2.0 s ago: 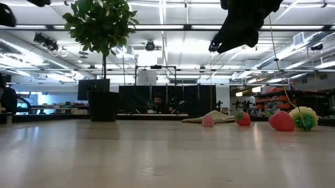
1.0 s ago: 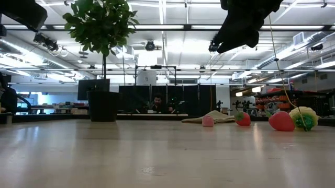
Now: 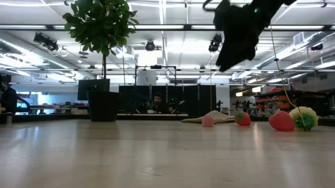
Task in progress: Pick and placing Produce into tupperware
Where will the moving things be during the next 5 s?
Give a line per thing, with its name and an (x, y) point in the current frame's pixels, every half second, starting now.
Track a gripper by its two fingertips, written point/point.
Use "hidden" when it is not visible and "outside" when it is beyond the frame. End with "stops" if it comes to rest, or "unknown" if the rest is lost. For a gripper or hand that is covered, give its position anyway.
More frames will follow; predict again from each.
small pink toy fruit: (208, 121) (208, 121) (208, 121) (203, 116) (177, 93) (126, 48) (41, 20) hidden hidden hidden hidden
robot's left gripper: (106, 7)/(106, 4) outside outside outside outside outside outside stops
robot's right gripper: (217, 66)/(220, 72) (207, 107)/(214, 108) (206, 110)/(213, 113) (202, 124)/(210, 125) (197, 116)/(200, 117) (134, 35)/(135, 40) (32, 9)/(37, 17) outside outside outside outside

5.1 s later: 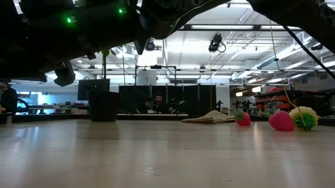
robot's left gripper: outside outside outside outside outside outside outside outside outside (46, 112)/(46, 112) (88, 107)/(89, 106)
robot's right gripper: outside (21, 14)/(35, 27) outside outside outside outside outside outside outside outside outside

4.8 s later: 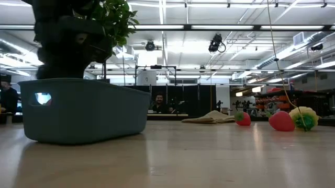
robot's left gripper: (82, 108)/(82, 108) (131, 61)/(131, 61) outside outside outside outside outside outside outside outside outside
robot's right gripper: outside outside (261, 34)/(260, 34) (311, 77)/(297, 72) (321, 87)/(301, 85) (303, 73)/(285, 73) (289, 69)/(275, 68) (300, 75)/(280, 73) (320, 90)/(286, 88) (327, 105)/(289, 103) (328, 116)/(290, 115)

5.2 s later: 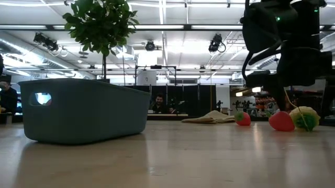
small pink toy fruit: (54, 107) (54, 107) (54, 107) (54, 107) (54, 107) (54, 107) (54, 107) (54, 107) (54, 107) (71, 86) hidden
grey-blue plastic bin: (83, 111) (83, 111) (83, 111) (83, 111) (83, 111) (83, 111) (83, 111) (83, 111) (83, 111) (95, 108) (102, 109)
yellow toy pineapple: (304, 119) (314, 119) (317, 119) (312, 119) (312, 119) (292, 104) (234, 59) (148, 10) (99, 55) (114, 78) (106, 84)
large red toy strawberry: (281, 121) (281, 121) (281, 121) (281, 121) (281, 121) (276, 121) (266, 121) stops
robot's right gripper: (323, 119)/(286, 116) outside/(306, 126) outside/(301, 127) (332, 128)/(295, 124) (331, 128)/(299, 124) (322, 125)/(296, 121) (238, 62)/(221, 62) (141, 5)/(136, 13) (89, 59)/(95, 62) (124, 101)/(117, 93) (117, 77)/(111, 69)

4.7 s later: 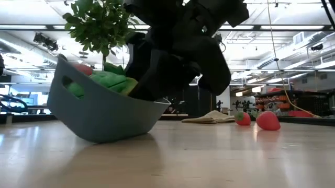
yellow toy pineapple: (121, 85) (96, 83) stops
large red toy strawberry: (267, 121) (267, 121) (267, 121) (267, 121) (267, 121) (267, 121) (267, 121) (267, 121) (267, 121) (266, 121) (250, 112)
robot's right gripper: (127, 104)/(118, 94) (120, 80)/(114, 72) (126, 80)/(121, 73) (210, 49)/(205, 55) (250, 100)/(261, 99) (254, 109)/(267, 108) (257, 110)/(271, 108) (261, 114)/(276, 111) (258, 123)/(273, 121) (257, 128)/(270, 127) (254, 126)/(264, 125)

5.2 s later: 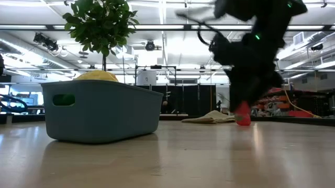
grey-blue plastic bin: (101, 111) (101, 111) (101, 111) (95, 111) (92, 111) stops
yellow toy pineapple: (96, 84) (96, 84) (96, 84) (90, 83) (87, 83) stops
large red toy strawberry: (240, 107) (167, 41) (149, 79) (126, 87) (127, 94) stops
robot's right gripper: (232, 112)/(242, 114) (160, 37)/(168, 51) (139, 73)/(149, 84) (115, 83)/(125, 91) (142, 71)/(151, 82) (216, 64)/(219, 63) (250, 91)/(248, 87) (253, 101)/(243, 98) (249, 106)/(238, 103) (251, 113)/(239, 110) (248, 116)/(235, 111)

